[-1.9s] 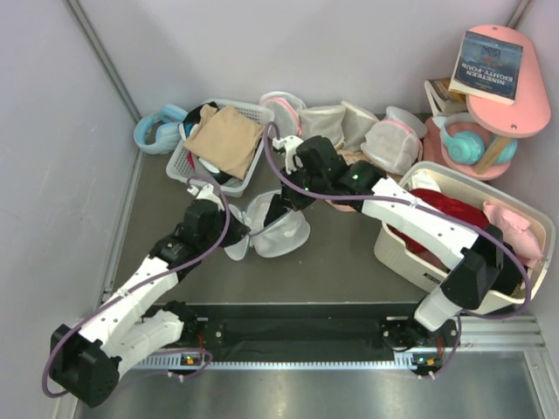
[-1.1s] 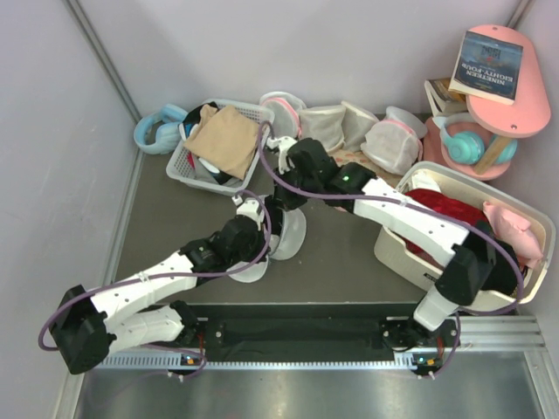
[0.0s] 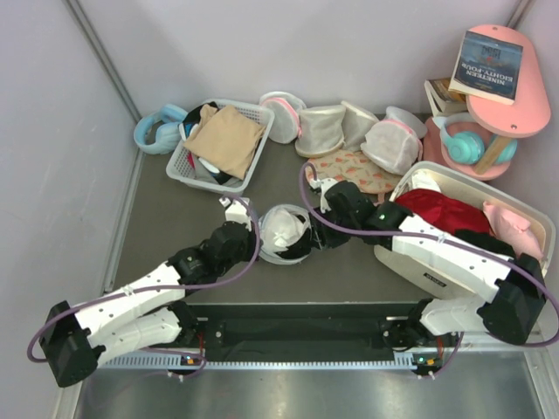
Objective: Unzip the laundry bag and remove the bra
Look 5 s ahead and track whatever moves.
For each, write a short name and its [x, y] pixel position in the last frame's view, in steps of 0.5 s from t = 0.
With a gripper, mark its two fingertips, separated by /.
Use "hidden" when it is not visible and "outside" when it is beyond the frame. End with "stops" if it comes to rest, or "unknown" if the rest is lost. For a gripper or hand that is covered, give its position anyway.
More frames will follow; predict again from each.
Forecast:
white satin bra: [283, 230] [284, 232] [286, 235] [286, 233] [280, 216] [307, 188] [379, 147] [443, 122] [483, 131] [478, 166] [455, 195]
black bra: [293, 243] [295, 244] [296, 244] [298, 244] [294, 240] [286, 233] stops
robot's right gripper: [312, 243]/[322, 238] [286, 213]/[302, 201] [277, 236]/[293, 222] [280, 234]/[283, 231] [276, 215]/[276, 214] [289, 192]/[289, 192] [397, 127]/[398, 127] [460, 95]/[461, 95] [518, 91]/[519, 91] [461, 170]/[477, 175] [452, 150]/[494, 164]

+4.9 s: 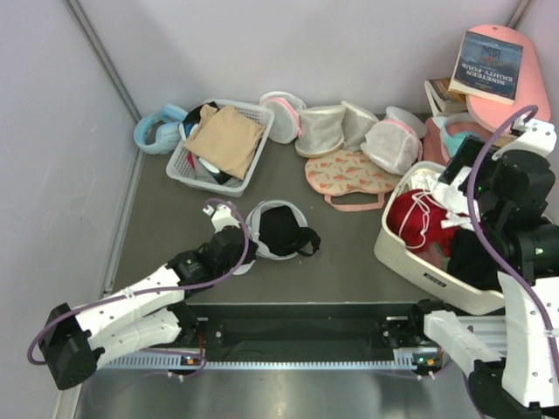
black bra: [285, 231] [285, 231] [284, 230] [284, 230] [283, 228] [282, 221] [291, 194] [335, 157] [389, 141] [405, 174] [424, 219]
robot's right gripper: [453, 160]/[495, 174] [368, 164]/[399, 161] [292, 231]/[318, 220] [295, 238]/[318, 228] [303, 226]/[304, 226] [298, 206]/[299, 206] [297, 156]/[297, 156] [367, 103]/[367, 102] [405, 88]/[405, 88] [468, 114]/[468, 114] [435, 179]/[435, 179]

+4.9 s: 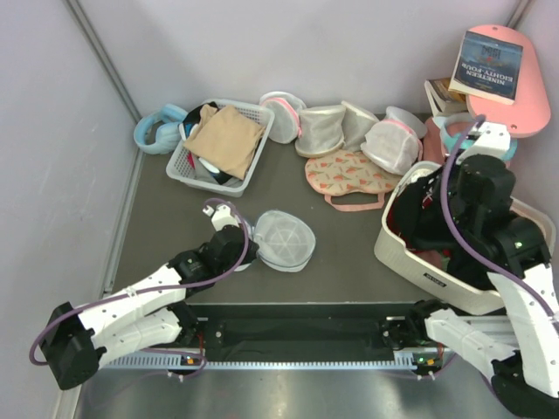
white mesh laundry bag: [277, 241] [277, 241] [275, 241] [271, 241] [267, 242] [267, 242] [266, 244] [265, 244] [265, 244] [264, 241] [267, 233]
black bra: [424, 214] [424, 231] [426, 234] stops
robot's left gripper: [256, 246]/[256, 246] [255, 245]/[255, 245] [251, 247]/[256, 246] [229, 246]/[255, 237] [203, 252]/[222, 237] [214, 260]/[225, 250] [210, 261]/[222, 249] [205, 262]/[214, 254] [212, 262]/[215, 259] [204, 235]/[204, 235] [215, 206]/[215, 206]
robot's right gripper: [445, 169]/[445, 169] [418, 199]/[418, 199] [419, 169]/[455, 179] [406, 157]/[443, 164] [389, 155]/[424, 158] [380, 162]/[413, 163] [374, 164]/[407, 165] [370, 165]/[402, 166] [370, 165]/[402, 166] [360, 171]/[389, 170] [323, 197]/[349, 194]

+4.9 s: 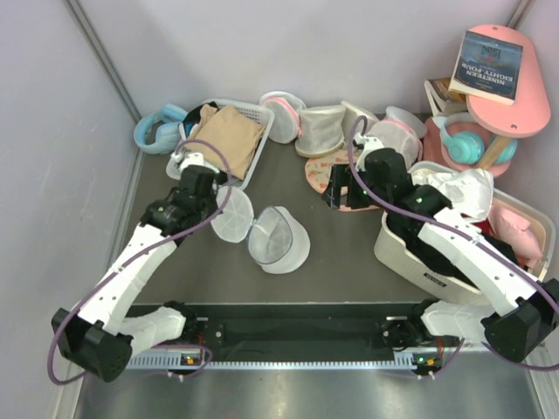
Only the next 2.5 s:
white mesh laundry bag: [264, 232] [279, 242] [287, 252] [293, 257] [288, 255] [288, 255]
robot's left gripper: [210, 206]/[210, 206] [271, 223]/[271, 223] [298, 255]/[303, 256] [289, 242]/[319, 246] [216, 194]/[246, 183] [173, 198]/[203, 181]
robot's right gripper: [323, 196]/[349, 193] [328, 193]/[355, 193] [338, 190]/[367, 191] [343, 188]/[372, 189] [360, 180]/[392, 181] [375, 175]/[408, 177]

